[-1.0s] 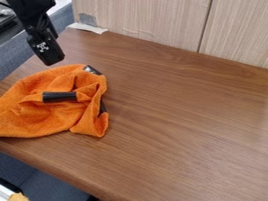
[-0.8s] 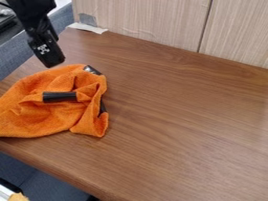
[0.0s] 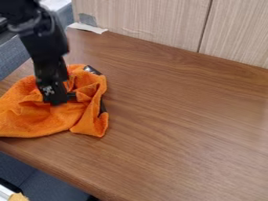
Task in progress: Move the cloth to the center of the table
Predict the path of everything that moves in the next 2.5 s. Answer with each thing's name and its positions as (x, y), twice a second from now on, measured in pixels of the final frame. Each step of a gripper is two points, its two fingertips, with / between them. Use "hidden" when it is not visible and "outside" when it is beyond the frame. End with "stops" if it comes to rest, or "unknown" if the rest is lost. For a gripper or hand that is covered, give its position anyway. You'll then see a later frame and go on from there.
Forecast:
orange cloth with black tape: (55, 103) (55, 103) (53, 100) (78, 100) (125, 103) (132, 103)
black robot gripper: (59, 104)/(63, 83) (58, 119)/(61, 92) (58, 120)/(60, 102) (96, 115)/(96, 100) (148, 115)/(147, 99) (154, 116)/(153, 101)

